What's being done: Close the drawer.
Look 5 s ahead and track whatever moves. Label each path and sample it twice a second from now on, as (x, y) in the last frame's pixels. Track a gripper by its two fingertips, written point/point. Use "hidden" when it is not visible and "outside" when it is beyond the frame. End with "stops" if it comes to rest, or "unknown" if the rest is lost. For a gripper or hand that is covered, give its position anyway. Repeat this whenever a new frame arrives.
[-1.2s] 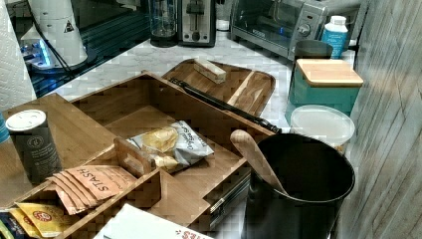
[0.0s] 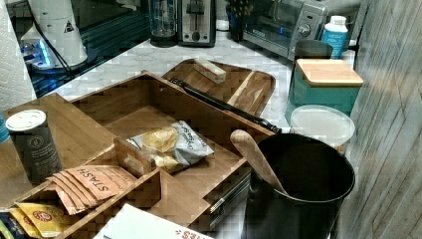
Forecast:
wooden drawer with black handle: (173, 135) (173, 135) (173, 135) (173, 135) (173, 135) (157, 145) (141, 154) (119, 170) (96, 185) stops
bag of potato chips: (170, 147) (170, 147) (170, 147) (170, 147) (170, 147) (154, 156) (137, 166) hidden hidden hidden hidden
black robot gripper: (235, 40)/(239, 42) (235, 64)/(240, 66) (236, 88)/(241, 89) (235, 103)/(240, 104) (233, 112)/(239, 114) (217, 119)/(222, 121) (200, 127)/(206, 129) (178, 143)/(183, 146) (155, 158)/(161, 162) stops

